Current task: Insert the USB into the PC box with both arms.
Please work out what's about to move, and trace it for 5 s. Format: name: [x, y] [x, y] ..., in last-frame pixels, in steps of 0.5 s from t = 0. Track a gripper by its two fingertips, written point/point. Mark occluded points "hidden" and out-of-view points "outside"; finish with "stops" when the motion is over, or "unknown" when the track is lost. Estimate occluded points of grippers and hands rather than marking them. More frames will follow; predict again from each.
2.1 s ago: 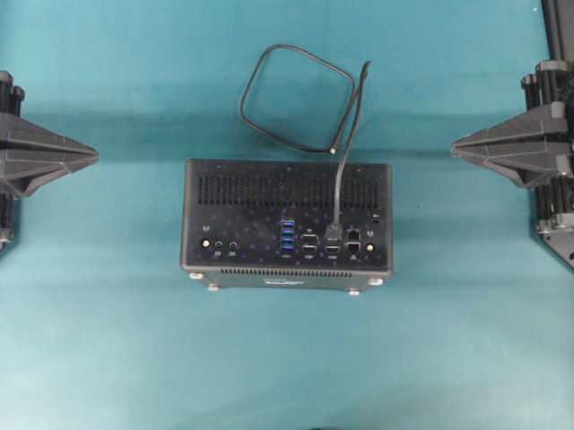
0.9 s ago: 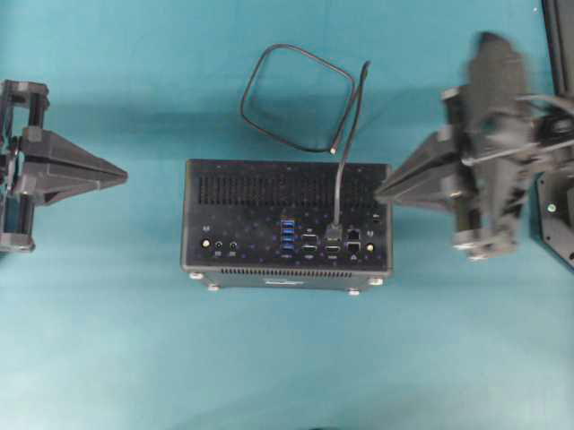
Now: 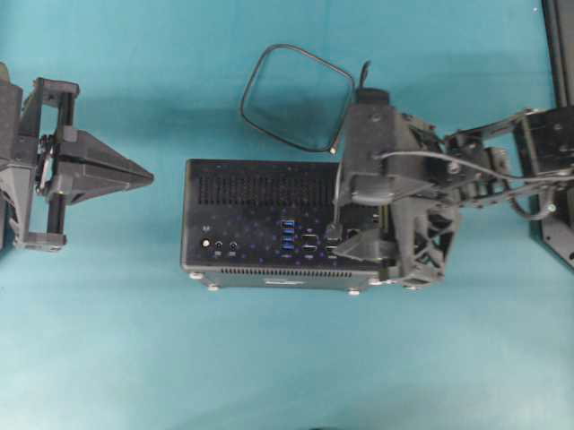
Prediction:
black USB cable: [313, 128] [313, 128] [313, 128] [311, 124] [309, 119] [307, 117] [305, 116] [303, 116] [304, 119] stops
robot's right gripper: [336, 260]/[337, 203] [329, 247]/[330, 209] [330, 240]/[330, 222] [328, 236]/[328, 227] [304, 211]/[304, 201] [286, 211]/[286, 201] [284, 212]/[284, 203] [283, 224]/[283, 214] [287, 228]/[286, 218] stops

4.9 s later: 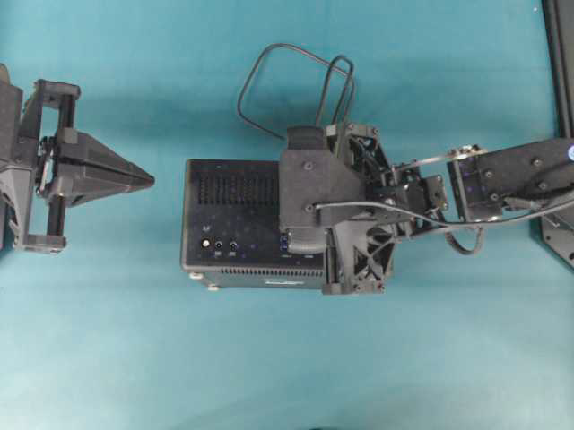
robot's right gripper: [289, 229]/[289, 219] [289, 233]/[289, 224] [289, 254]/[288, 214] [292, 241]/[291, 190] [281, 235]/[280, 187] [282, 223]/[281, 208] [286, 229]/[286, 222] [289, 228]/[289, 221] [289, 230]/[289, 222] [294, 221]/[294, 214] [293, 230]/[293, 223]

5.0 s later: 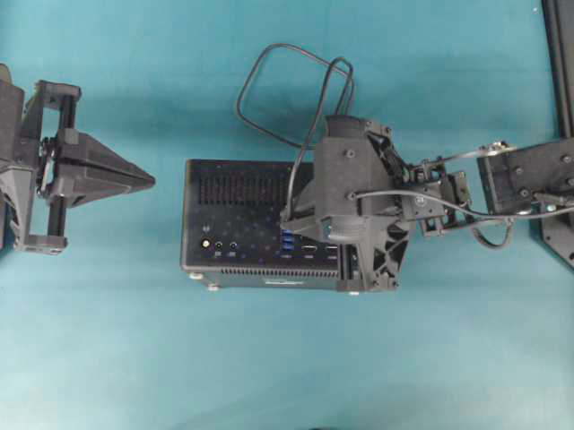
robot's right gripper: [293, 230]/[293, 223] [294, 223]/[294, 216] [292, 227]/[292, 220] [290, 228]/[289, 220] [290, 218]/[290, 211] [290, 228]/[289, 221] [289, 217]/[289, 210] [290, 221]/[290, 214] [288, 224]/[288, 213] [286, 242]/[286, 187] [305, 243]/[304, 178]

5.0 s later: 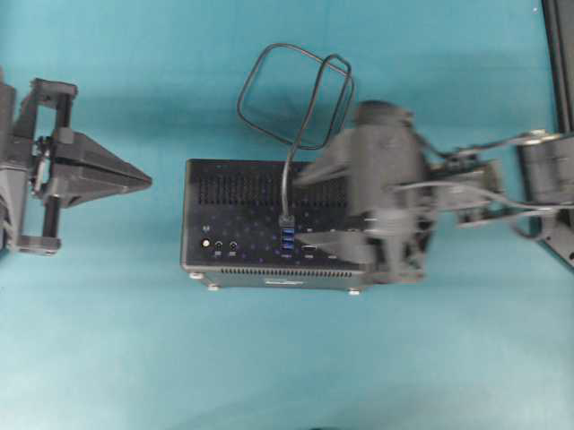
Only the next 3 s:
robot's left gripper: [153, 185]/[152, 188] [127, 187]/[126, 190] [112, 185]/[111, 189] [86, 180]/[86, 184] [101, 185]/[100, 188] [86, 177]/[85, 181] [78, 175]/[77, 179]
robot's right gripper: [305, 243]/[304, 178] [338, 245]/[335, 180] [371, 240]/[369, 175] [408, 240]/[403, 177] [420, 234]/[415, 172] [436, 232]/[429, 176] [479, 226]/[469, 174]

